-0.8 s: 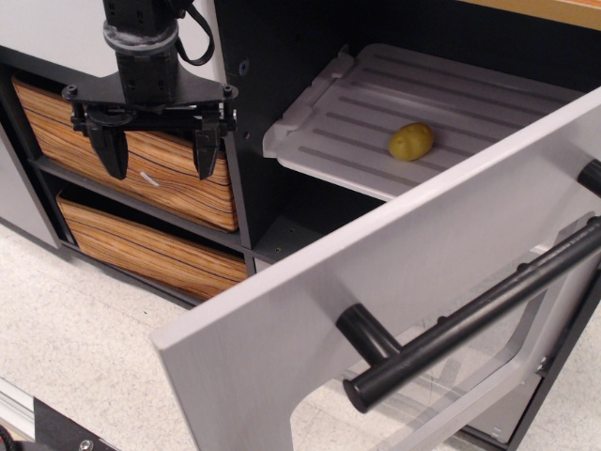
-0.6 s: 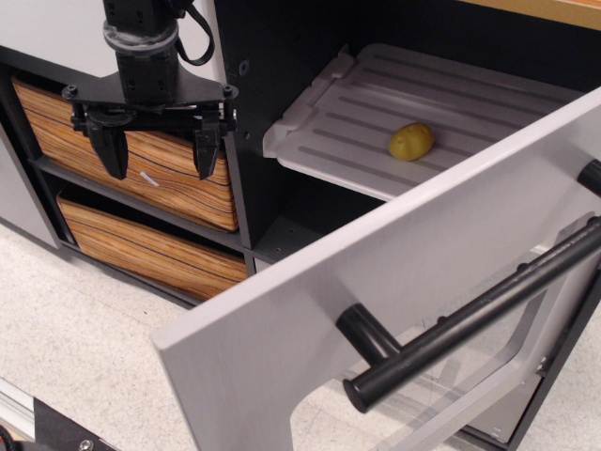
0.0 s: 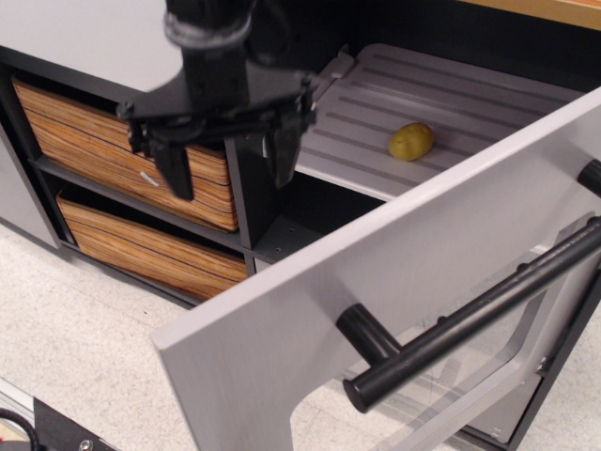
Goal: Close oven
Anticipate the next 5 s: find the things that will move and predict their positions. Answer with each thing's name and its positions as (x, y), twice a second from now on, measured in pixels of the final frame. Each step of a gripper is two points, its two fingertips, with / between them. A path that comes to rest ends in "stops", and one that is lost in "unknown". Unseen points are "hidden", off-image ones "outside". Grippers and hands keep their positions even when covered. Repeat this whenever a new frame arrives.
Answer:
gray oven door with black handle: (398, 321) (398, 321) (398, 321) (398, 321) (398, 321) (393, 314) (372, 276) (365, 232) (369, 216) (378, 192) (396, 175)
black robot gripper: (186, 198)/(281, 187) (279, 172)/(386, 137) (363, 174)/(472, 126) (447, 176)/(558, 115) (504, 281)/(592, 218) (492, 322)/(577, 263) (424, 256)/(507, 195) (403, 261)/(506, 204) (369, 323)/(461, 286) (335, 307)/(418, 280) (325, 258)/(401, 230)

